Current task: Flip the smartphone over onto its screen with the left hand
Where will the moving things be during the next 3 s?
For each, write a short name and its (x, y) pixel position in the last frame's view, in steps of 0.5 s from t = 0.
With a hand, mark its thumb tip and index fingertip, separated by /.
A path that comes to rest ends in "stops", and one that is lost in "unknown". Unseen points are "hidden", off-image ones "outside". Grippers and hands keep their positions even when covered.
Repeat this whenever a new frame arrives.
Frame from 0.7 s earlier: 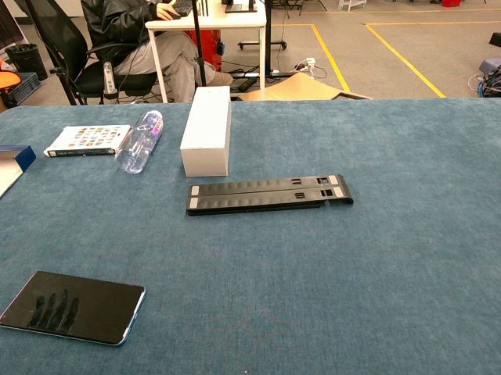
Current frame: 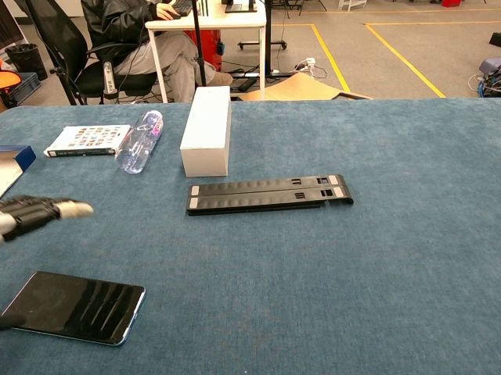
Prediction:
light blue smartphone: (74, 308) (74, 308) (74, 308) (80, 294) (84, 278) (96, 255) (103, 245)
left robot hand: (23, 320)/(92, 209) (44, 340)/(110, 237) (57, 342)/(117, 245) (63, 317)/(115, 262) (67, 281)/(107, 265) (90, 233)/(123, 202) (43, 199)/(74, 119)

